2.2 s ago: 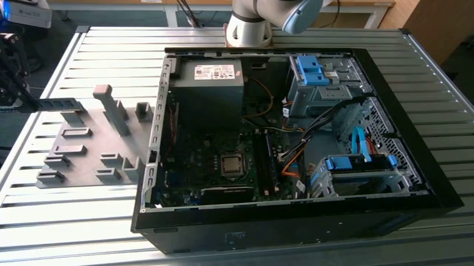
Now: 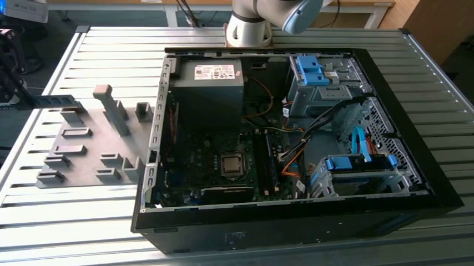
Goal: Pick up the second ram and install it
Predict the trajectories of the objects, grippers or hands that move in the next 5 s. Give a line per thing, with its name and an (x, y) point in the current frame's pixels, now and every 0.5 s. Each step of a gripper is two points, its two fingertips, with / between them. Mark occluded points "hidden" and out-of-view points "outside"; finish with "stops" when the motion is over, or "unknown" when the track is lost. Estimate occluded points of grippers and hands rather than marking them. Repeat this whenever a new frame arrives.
RAM stick: (31, 102) (30, 101) (29, 100) (28, 99) (27, 98) (26, 97) (26, 96) (25, 95) stops
gripper: (31, 106)/(30, 108) (31, 106)/(30, 108) (29, 104)/(28, 107) (28, 103)/(27, 105) (27, 102)/(26, 104) (27, 101)/(26, 103) (26, 101)/(25, 103) (25, 100)/(24, 102) stops

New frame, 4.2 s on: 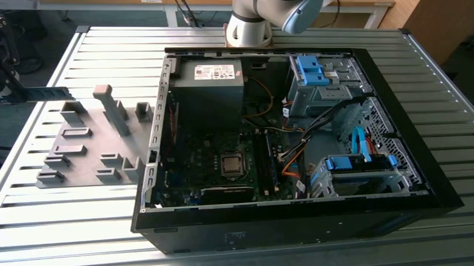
RAM stick: (24, 95) (23, 94) (22, 92) (20, 90) (19, 89) (16, 87) stops
gripper: (24, 99)/(23, 101) (24, 98)/(23, 101) (23, 97)/(22, 99) (21, 96)/(20, 98) (19, 94)/(18, 96) (18, 92)/(17, 94) stops

